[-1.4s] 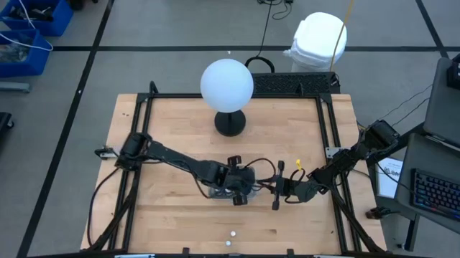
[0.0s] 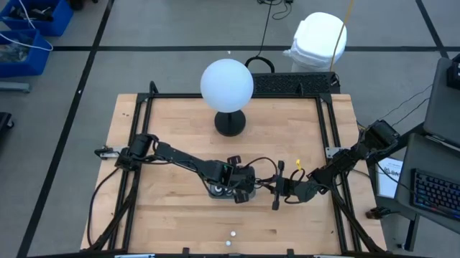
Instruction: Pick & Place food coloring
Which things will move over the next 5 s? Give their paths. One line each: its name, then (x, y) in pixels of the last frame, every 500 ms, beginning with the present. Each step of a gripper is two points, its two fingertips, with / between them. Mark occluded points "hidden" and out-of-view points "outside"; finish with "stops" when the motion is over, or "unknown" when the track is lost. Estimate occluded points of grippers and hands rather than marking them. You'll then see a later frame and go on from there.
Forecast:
robot's left gripper: (247, 176)/(247, 179) (247, 176)/(247, 179) (248, 173)/(249, 180) (211, 165)/(212, 171) (186, 177)/(186, 178) (176, 171)/(176, 171) (179, 167)/(179, 167) (180, 161)/(180, 161) (184, 161)/(184, 162) (185, 159)/(185, 159) (184, 164)/(184, 165)

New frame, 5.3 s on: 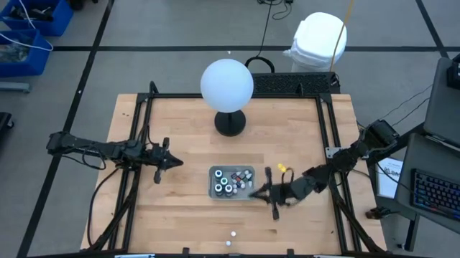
small food coloring bottle with white cap: (233, 234) (233, 234) (233, 234) (233, 234) (233, 234) (233, 234) (233, 234) (233, 234) (233, 226) (236, 197) (240, 173)
robot's right gripper: (248, 193)/(248, 193) (233, 230)/(233, 230) (231, 239)/(231, 238) (233, 239)/(231, 230) (233, 238)/(231, 229) (233, 238)/(230, 229) (231, 239)/(228, 230) (233, 236)/(231, 231) (230, 232)/(229, 229) (238, 192)/(238, 189) (239, 169)/(240, 166)

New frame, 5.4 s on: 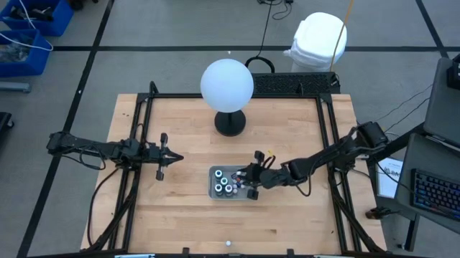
small food coloring bottle with white cap: (239, 173) (235, 178) (235, 181) (236, 186) stops
robot's right gripper: (237, 173)/(237, 170) (236, 172)/(237, 169) (235, 174)/(236, 172) (239, 173)/(240, 171) (240, 175)/(241, 173) (241, 174)/(242, 171) (241, 174)/(243, 170) (240, 186)/(240, 181) (268, 174)/(268, 173) (276, 168)/(276, 168) (285, 165)/(285, 165)

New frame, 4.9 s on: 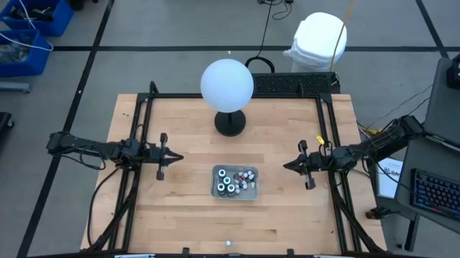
robot's left gripper: (185, 158)/(185, 159) (187, 174)/(187, 174) (215, 221)/(214, 222) (236, 244)/(234, 249) (238, 240)/(234, 252) (234, 238)/(229, 249) (233, 240)/(228, 251) (233, 241)/(228, 251) (232, 242)/(228, 251) (232, 244)/(230, 246) (218, 231)/(216, 234)

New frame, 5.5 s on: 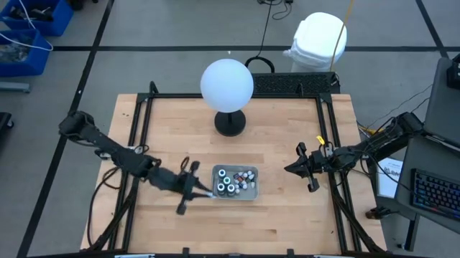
small food coloring bottle with white cap: (210, 194) hidden hidden hidden hidden hidden hidden hidden (244, 187) stops
robot's left gripper: (212, 194)/(211, 197) (248, 187)/(248, 190) (253, 174)/(253, 177) (248, 170)/(248, 172) (245, 177)/(244, 179) (246, 181)/(245, 184) (246, 180)/(246, 184) (247, 181)/(247, 186) (230, 175)/(230, 176) (188, 159)/(188, 159) (173, 149)/(173, 149)
robot's right gripper: (284, 170)/(284, 170) (284, 170)/(284, 170) (284, 170)/(284, 170) (284, 170)/(284, 170) (284, 170)/(284, 170) (284, 170)/(284, 170) (284, 170)/(284, 170) (284, 170)/(284, 170) (284, 170)/(284, 170) (283, 166)/(283, 166) (283, 159)/(283, 159)

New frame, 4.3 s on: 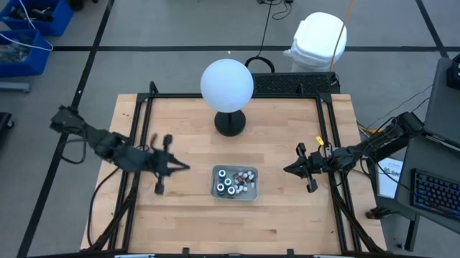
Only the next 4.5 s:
robot's left gripper: (194, 169)/(194, 169) (181, 154)/(181, 154) (177, 151)/(177, 151) (181, 152)/(181, 152) (181, 152)/(181, 152) (181, 153)/(181, 153) (183, 157)/(183, 157) (185, 151)/(185, 151) stops
robot's right gripper: (284, 170)/(284, 170) (282, 160)/(282, 160) (283, 162)/(283, 162) (285, 158)/(285, 158) (288, 149)/(288, 149) stops

